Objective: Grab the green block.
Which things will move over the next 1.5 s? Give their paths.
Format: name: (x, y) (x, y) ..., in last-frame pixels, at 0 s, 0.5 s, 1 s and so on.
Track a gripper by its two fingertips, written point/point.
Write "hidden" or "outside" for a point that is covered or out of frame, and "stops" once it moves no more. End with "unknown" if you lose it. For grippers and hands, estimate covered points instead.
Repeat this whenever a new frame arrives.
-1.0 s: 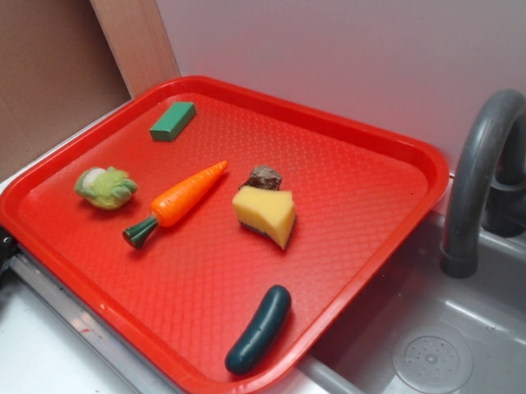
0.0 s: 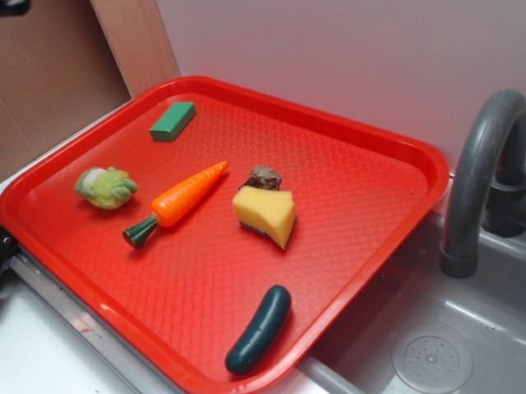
robot's right gripper: outside (57, 31)/(99, 24) (113, 85)/(157, 80) (141, 121)/(184, 120)

